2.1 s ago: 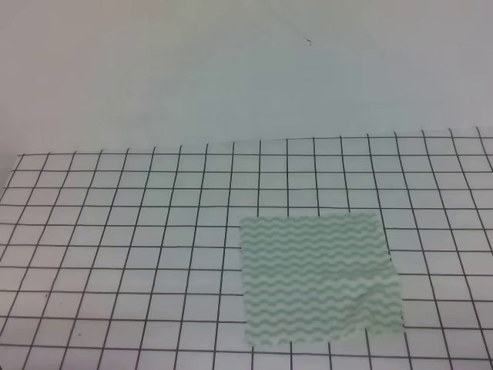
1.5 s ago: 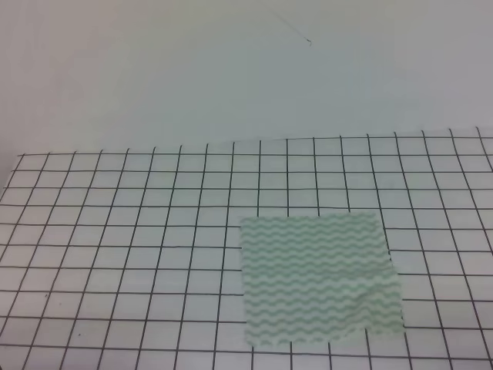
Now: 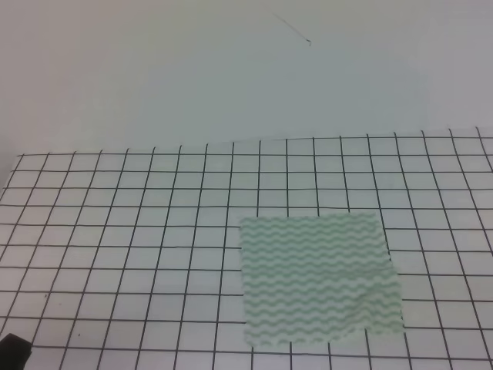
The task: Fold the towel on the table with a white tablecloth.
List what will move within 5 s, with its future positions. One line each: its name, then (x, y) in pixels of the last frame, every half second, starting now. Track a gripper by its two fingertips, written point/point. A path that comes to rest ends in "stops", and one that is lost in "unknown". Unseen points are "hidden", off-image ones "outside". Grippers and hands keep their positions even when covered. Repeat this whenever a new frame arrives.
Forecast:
robot's left gripper: (8, 361)/(8, 361) (9, 356)/(9, 356) outside (94, 334)/(95, 334) (122, 321)/(140, 318) (129, 334)/(157, 330) (129, 333)/(157, 329) (130, 333)/(158, 330) (131, 334)/(158, 331) (131, 335)/(159, 332) (136, 330)/(165, 330)
robot's right gripper: outside outside outside (450, 291)/(467, 290) (401, 306)/(429, 307) (390, 326)/(419, 327) (382, 322)/(410, 324) (383, 317)/(411, 319) (375, 325)/(403, 327) (367, 316)/(389, 320) (360, 297)/(378, 300)

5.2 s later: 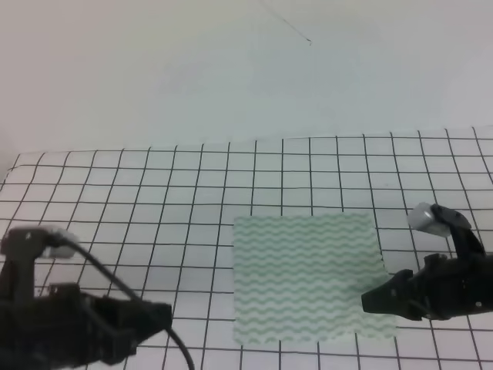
green wavy-striped towel: (310, 277) (310, 277) (310, 277) (310, 277) (310, 277) (310, 278) (310, 278) (310, 278) (306, 275) (303, 260) (305, 247)
robot's left gripper: (150, 317)/(177, 320) (221, 279)/(245, 288) (251, 291)/(273, 294) (249, 297)/(270, 300) (245, 304)/(266, 307) (245, 308)/(266, 311) (245, 308)/(266, 311) (245, 308)/(267, 311) (247, 285)/(266, 286) (224, 216)/(238, 215) (211, 203)/(224, 201)
robot's right gripper: (360, 301)/(378, 303) (373, 304)/(394, 305) (380, 313)/(402, 317) (386, 321)/(412, 324) (378, 316)/(418, 320) (364, 318)/(398, 324) (369, 325)/(396, 330) (384, 331)/(390, 332) (375, 313)/(376, 314) (366, 261)/(366, 261) (370, 222)/(370, 222)

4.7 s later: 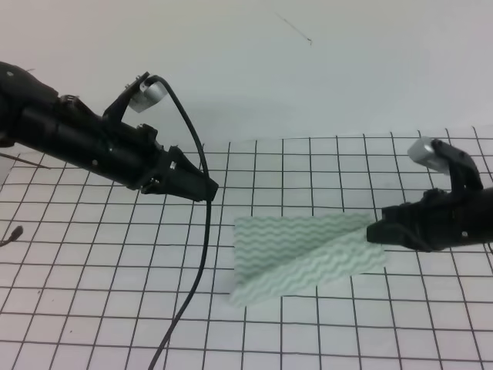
green wavy-striped towel: (303, 252) (305, 246) (305, 245) (305, 245) (305, 245) (305, 245) (305, 245) (305, 245) (306, 246) (308, 245) (309, 243)
robot's left gripper: (214, 204)/(228, 202) (210, 204)/(223, 202) (209, 205)/(222, 204) (207, 207)/(221, 206) (213, 217)/(232, 224) (230, 237)/(249, 243) (240, 247)/(258, 251) (238, 251)/(250, 253) (245, 255)/(245, 255) (250, 228)/(251, 228) (253, 218)/(253, 219)
robot's right gripper: (369, 240)/(369, 240) (367, 220)/(368, 220) (358, 213)/(377, 218) (353, 190)/(376, 190) (340, 213)/(356, 208) (337, 223)/(352, 218) (338, 224)/(352, 219) stops

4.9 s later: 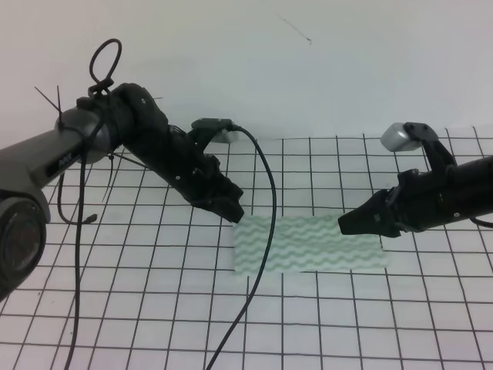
robot's left gripper: (252, 219)/(252, 220) (255, 214)/(255, 214) (255, 213)/(255, 213) (248, 217)/(264, 221) (245, 193)/(261, 196) (252, 158)/(252, 158) (250, 153)/(250, 153) (238, 169)/(238, 169) stops
robot's right gripper: (338, 227)/(353, 222) (338, 227)/(353, 222) (338, 227)/(352, 223) (339, 228)/(353, 223) (352, 219)/(363, 202) (341, 223)/(346, 197) (339, 229)/(342, 199) (340, 233)/(342, 212) (346, 224)/(346, 224) (347, 216)/(347, 216) (349, 216)/(349, 211)

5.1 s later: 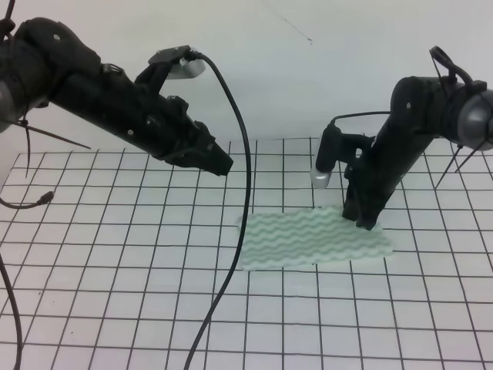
green wavy-striped towel: (313, 236) (313, 236) (313, 236) (313, 236) (312, 236) (310, 236) (308, 236) (301, 237) (284, 238) (275, 239) (272, 239)
robot's left gripper: (240, 171)/(240, 171) (237, 159)/(237, 159) (218, 144)/(218, 144) (242, 176)/(245, 176) (244, 196)/(264, 197) (244, 196)/(266, 196) stops
robot's right gripper: (348, 218)/(350, 208) (351, 205)/(367, 167) (366, 186)/(398, 162) (357, 217)/(394, 210) (353, 232)/(389, 228) (352, 238)/(387, 235) (360, 225)/(369, 224) (343, 222)/(345, 222) (298, 227)/(300, 226) (271, 232)/(274, 231) (242, 232)/(261, 228)

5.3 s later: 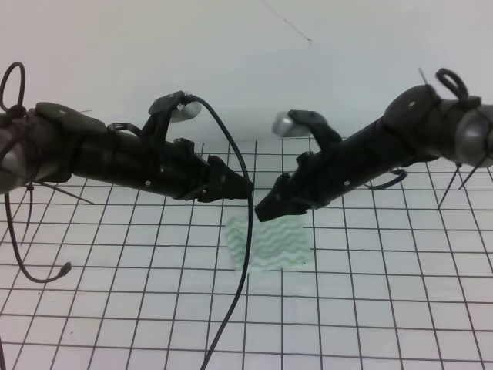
robot's left gripper: (244, 194)/(265, 193) (194, 161)/(206, 158) (174, 147)/(183, 143) (175, 146)/(184, 143) (176, 146)/(184, 142) (176, 145)/(184, 142) (192, 155)/(200, 153) (255, 202)/(266, 204) (266, 256)/(278, 259) (250, 273)/(263, 276) (252, 267)/(263, 270)
robot's right gripper: (249, 232)/(266, 225) (245, 253)/(263, 239) (232, 235)/(257, 215) (232, 253)/(261, 228) (234, 252)/(255, 234) (231, 236)/(243, 226) (261, 217)/(269, 210) (307, 208)/(307, 208) (291, 236)/(291, 236) (288, 238)/(288, 238) (289, 240)/(289, 240)

